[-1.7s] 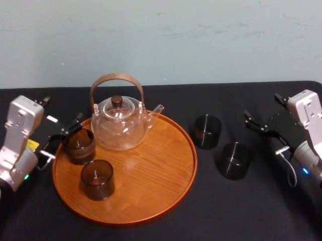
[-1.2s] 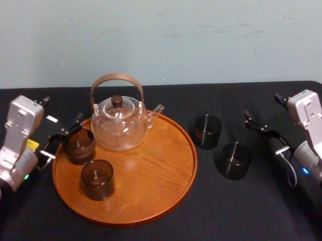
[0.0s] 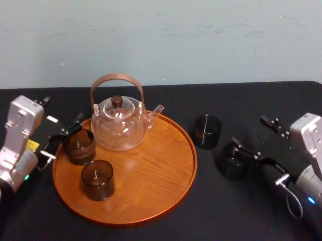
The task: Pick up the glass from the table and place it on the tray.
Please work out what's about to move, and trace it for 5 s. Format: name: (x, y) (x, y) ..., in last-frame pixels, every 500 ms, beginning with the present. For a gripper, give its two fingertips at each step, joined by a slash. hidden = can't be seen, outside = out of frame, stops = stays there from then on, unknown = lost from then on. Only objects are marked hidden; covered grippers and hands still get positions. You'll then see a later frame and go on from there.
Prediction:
smoky brown glass cup: (235, 161) (235, 161) (235, 161) (235, 161) (235, 160) (235, 159) (235, 159) (235, 158) (235, 158) (210, 162) (186, 166)
robot's right gripper: (234, 138)/(261, 119) (232, 156)/(259, 136) (233, 164)/(259, 146) (231, 169)/(256, 152) (227, 169)/(251, 153) (221, 165)/(244, 149) (221, 164)/(244, 148) (222, 163)/(243, 149) (221, 163)/(243, 149) (206, 161)/(227, 143) (169, 172)/(188, 149)

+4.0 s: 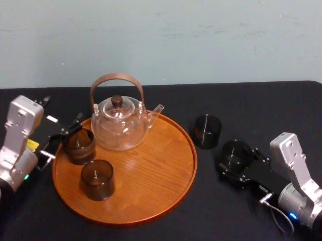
smoky brown glass cup: (235, 158) (210, 162) (186, 166) (162, 170) (155, 171) (148, 174) (145, 175) stops
robot's right gripper: (221, 163)/(243, 149) (206, 161)/(227, 143) (169, 172)/(188, 149) (148, 180)/(166, 156) (142, 181)/(160, 158) (135, 184)/(152, 160) (133, 185)/(150, 162) (133, 185)/(150, 162) (133, 186)/(151, 161) (135, 181)/(154, 155) (143, 165)/(164, 138)

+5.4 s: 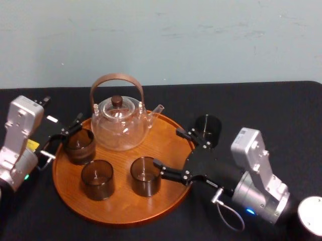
robot's right gripper: (155, 157)/(177, 130) (175, 156)/(198, 131) (203, 149)/(228, 129) (218, 144)/(244, 128) (220, 145)/(246, 130) (218, 146)/(243, 132) (208, 142)/(232, 128) (200, 141)/(222, 126) (197, 136)/(219, 121) (194, 133)/(215, 118) (190, 131)/(212, 117)

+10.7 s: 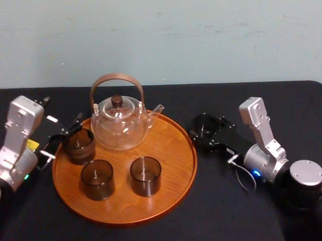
smoky brown glass cup: (206, 130) (197, 123) (179, 128) (169, 134) (168, 137) (167, 140) stops
robot's right gripper: (192, 130)/(211, 117) (182, 124)/(201, 108) (165, 131)/(183, 113) (156, 136)/(173, 118) (154, 140)/(170, 122) (154, 143)/(170, 125) (154, 143)/(170, 125) (153, 143)/(171, 124) (154, 141)/(172, 122) (161, 125)/(180, 104) (183, 112)/(205, 92)

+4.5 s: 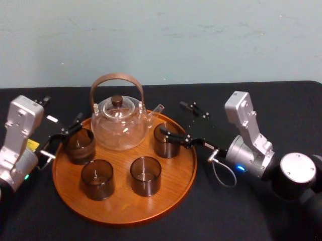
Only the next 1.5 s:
robot's right gripper: (161, 125)/(180, 104) (183, 112)/(205, 92) (214, 113)/(237, 97) (225, 120)/(249, 107)

